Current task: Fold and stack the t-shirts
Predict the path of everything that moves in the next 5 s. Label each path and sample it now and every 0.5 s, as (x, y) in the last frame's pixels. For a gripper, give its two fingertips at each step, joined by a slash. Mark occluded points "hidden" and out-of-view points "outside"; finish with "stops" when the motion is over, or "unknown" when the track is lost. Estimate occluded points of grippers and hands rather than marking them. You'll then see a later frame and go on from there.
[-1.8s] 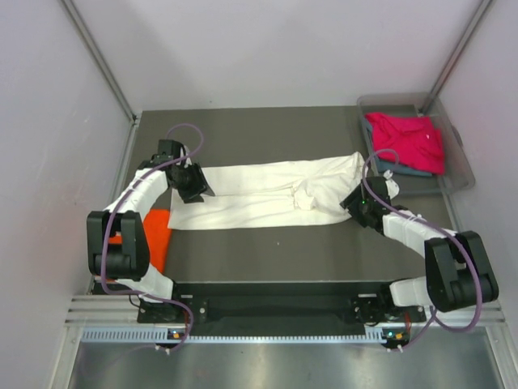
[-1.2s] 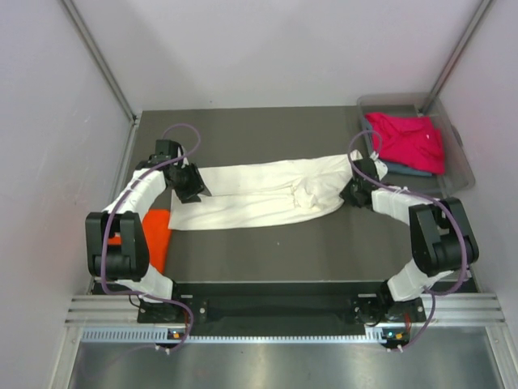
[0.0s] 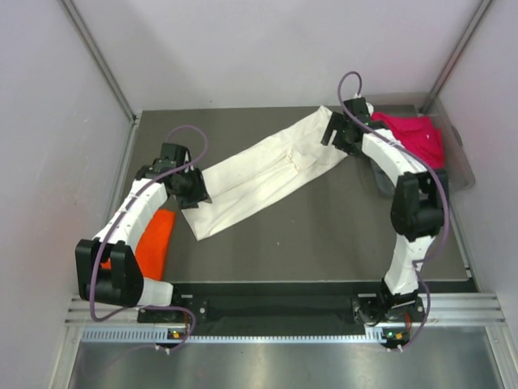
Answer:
white t-shirt: (262, 173) (266, 171) (267, 171) (267, 171) (269, 175) (276, 185) (283, 199) stops
robot's left gripper: (199, 206)/(210, 202) (192, 198)/(200, 194) (185, 190)/(193, 186) (178, 188)/(185, 184) (173, 189)/(181, 185) (177, 199)/(189, 193) (208, 231)/(223, 225) (208, 257)/(220, 250) (214, 260)/(226, 252) (221, 258)/(221, 258) (221, 263)/(221, 263)
robot's right gripper: (324, 144)/(346, 153) (244, 215)/(259, 221) (207, 236)/(220, 245) (205, 233)/(216, 242) (210, 239)/(210, 239) (259, 262)/(259, 262) (289, 281)/(304, 282) (304, 187)/(323, 193) (314, 157)/(335, 164) (333, 149)/(350, 155) (333, 144)/(335, 145)

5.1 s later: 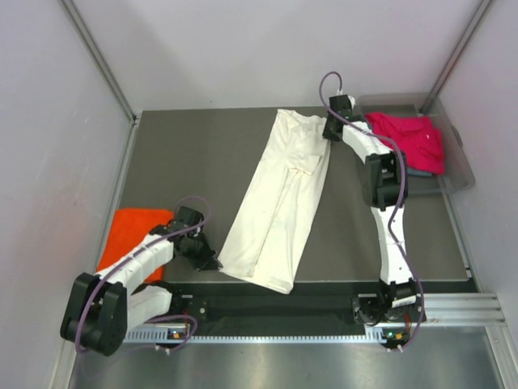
white t-shirt: (281, 204) (282, 203) (282, 203) (282, 203) (282, 203) (282, 203) (282, 203) (282, 203) (283, 201) (286, 179) (286, 170)
robot's left gripper: (221, 267)/(221, 267) (237, 277)/(237, 277) (228, 282)/(237, 276) (223, 284)/(237, 276) (224, 277)/(238, 270) (223, 273)/(238, 268) (225, 273)/(240, 268) (235, 275)/(235, 275) (236, 276)/(236, 276) (245, 206)/(245, 206) (249, 177)/(249, 177)
robot's right gripper: (326, 138)/(328, 138) (315, 128)/(321, 130) (331, 147)/(354, 152) (315, 233)/(336, 235) (315, 277)/(328, 281) (305, 283)/(318, 289) (303, 280)/(314, 288) (308, 286)/(308, 286) (313, 287)/(313, 287) (315, 214)/(315, 214) (315, 190)/(315, 190)

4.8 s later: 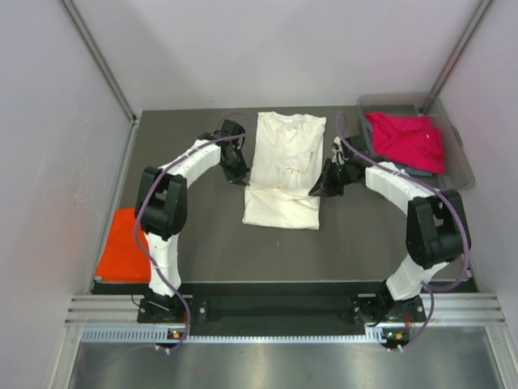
robot's left gripper: (248, 185)/(248, 185) (251, 173)/(251, 173) (251, 167)/(251, 167) (253, 164)/(253, 164) (240, 145)/(250, 140) (262, 187)/(265, 186) (250, 204)/(258, 201) (260, 208)/(264, 205) (242, 214)/(251, 208) (241, 223)/(247, 211) (244, 215)/(248, 207)
robot's right gripper: (311, 194)/(311, 194) (318, 180)/(318, 180) (317, 177)/(317, 177) (318, 171)/(318, 171) (321, 140)/(331, 145) (299, 200)/(303, 202) (320, 208)/(324, 209) (299, 210)/(302, 213) (318, 213)/(332, 220) (315, 213)/(321, 222) (316, 214)/(321, 223)

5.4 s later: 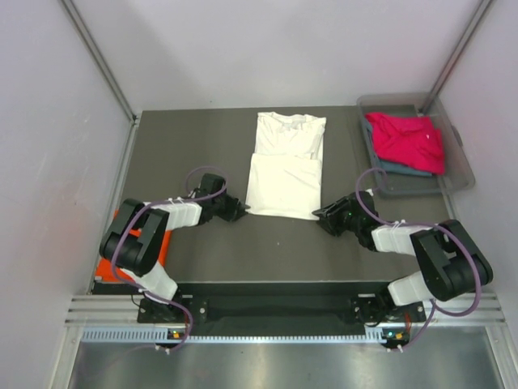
white t-shirt: (287, 166) (283, 175) (279, 193) (277, 207) (278, 201) (277, 191) (276, 186) (277, 184) (278, 183) stops
robot's left gripper: (247, 211)/(248, 208) (248, 210)/(248, 210) (240, 237)/(240, 237) (234, 259)/(234, 259) (244, 200)/(244, 200) (237, 173)/(237, 173) (244, 157)/(244, 157) (245, 155)/(245, 155) (246, 156)/(246, 156) (244, 152)/(246, 150) (247, 147)/(251, 142)
robot's right gripper: (314, 212)/(318, 220) (316, 218)/(316, 218) (318, 244)/(318, 244) (318, 271)/(318, 271) (327, 219)/(327, 219) (310, 176)/(310, 176) (313, 165)/(313, 165) (311, 159)/(311, 159) (310, 156)/(310, 156) (310, 147)/(315, 152) (305, 152)/(311, 157)

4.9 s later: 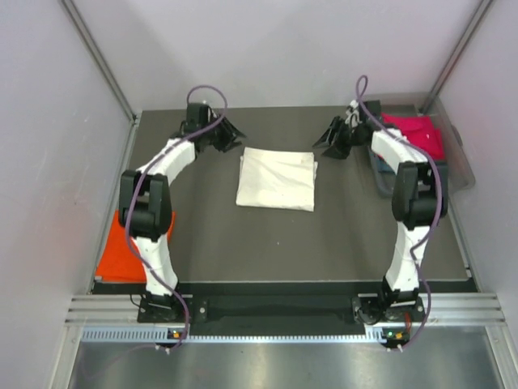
robot's left gripper: (242, 143)/(247, 138) (262, 167)/(265, 163) (257, 156)/(262, 152) (258, 152)/(262, 147) (253, 160)/(256, 156) (258, 190)/(259, 188) (257, 191)/(260, 188) (248, 213)/(251, 210) (257, 166)/(259, 163) (246, 162)/(248, 159) (208, 189)/(217, 178)
robot's right gripper: (312, 148)/(320, 155) (291, 168)/(291, 169) (306, 150)/(308, 154) (287, 156)/(290, 161) (304, 149)/(310, 156) (296, 200)/(298, 202) (290, 184)/(292, 185) (306, 202)/(308, 204) (302, 154)/(305, 158) (312, 152)/(319, 158) (282, 179)/(304, 164)

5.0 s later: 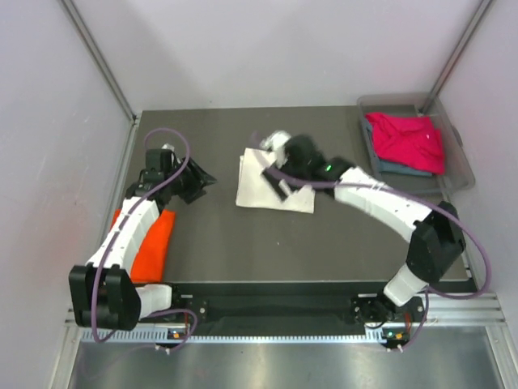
white t-shirt: (278, 181) (278, 181) (278, 181) (278, 180) (279, 183) (279, 183) (278, 187) (248, 194) (199, 193) (166, 193) (158, 199)
robot's left gripper: (206, 191)/(216, 180) (176, 210)/(184, 196) (175, 213)/(183, 198) (191, 207)/(200, 185) (230, 199)/(238, 177) (245, 189)/(253, 169) (250, 176)/(250, 176) (218, 170)/(218, 170) (172, 158)/(172, 158) (126, 166)/(126, 166) (112, 176)/(112, 176)
robot's right gripper: (278, 189)/(298, 170) (260, 211)/(261, 198) (255, 212)/(254, 202) (256, 200)/(256, 200) (266, 197)/(266, 197) (268, 196)/(268, 196) (269, 199)/(271, 193) (289, 208)/(301, 193) (292, 217)/(304, 204) (295, 217)/(306, 205) (293, 221)/(303, 208)

